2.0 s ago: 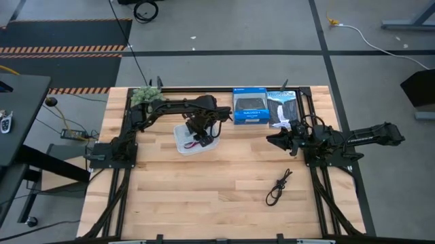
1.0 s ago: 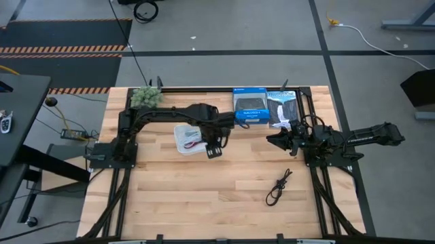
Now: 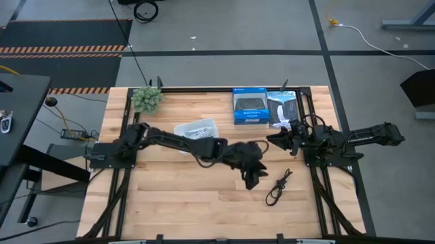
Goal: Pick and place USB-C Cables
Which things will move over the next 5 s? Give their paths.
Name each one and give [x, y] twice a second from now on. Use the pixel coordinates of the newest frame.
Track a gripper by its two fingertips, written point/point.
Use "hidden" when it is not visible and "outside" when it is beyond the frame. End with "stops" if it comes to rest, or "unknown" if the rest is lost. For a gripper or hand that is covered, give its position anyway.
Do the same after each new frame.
black bundled cable: [278, 188] [278, 188] [278, 188] [278, 187] [279, 186] [281, 185] [283, 183] [279, 172] [273, 156] [252, 133] [226, 126]
left gripper: [266, 168]/[268, 175] [270, 183]/[271, 190] [267, 192]/[269, 203] [267, 197]/[269, 204] [268, 198]/[269, 201] [266, 193]/[267, 195] [265, 185]/[265, 187] [263, 169]/[264, 171] [259, 152]/[258, 154] [234, 132]/[234, 134] [209, 130]/[208, 132]

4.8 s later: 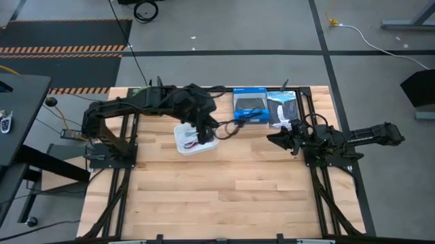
black bundled cable: [237, 124] [209, 129] [204, 134] [199, 138] [199, 138] [199, 139] [196, 140] stops
left gripper: [217, 126]/[217, 128] [195, 135]/[195, 137] [191, 138]/[191, 140] [186, 142]/[187, 144] [186, 142]/[187, 144] [187, 140]/[189, 146] [186, 139]/[189, 145] [189, 134]/[192, 140] [198, 119]/[198, 123] [186, 113]/[186, 115] [164, 108]/[164, 110]

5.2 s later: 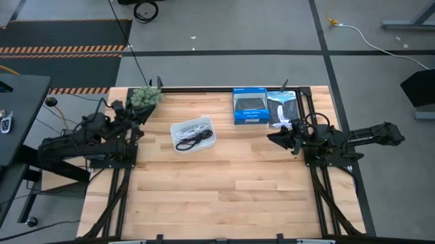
left gripper: [155, 105]/[156, 106] [158, 108]/[159, 110] [163, 115]/[164, 116] [169, 126]/[169, 128] [172, 134]/[172, 136] stops

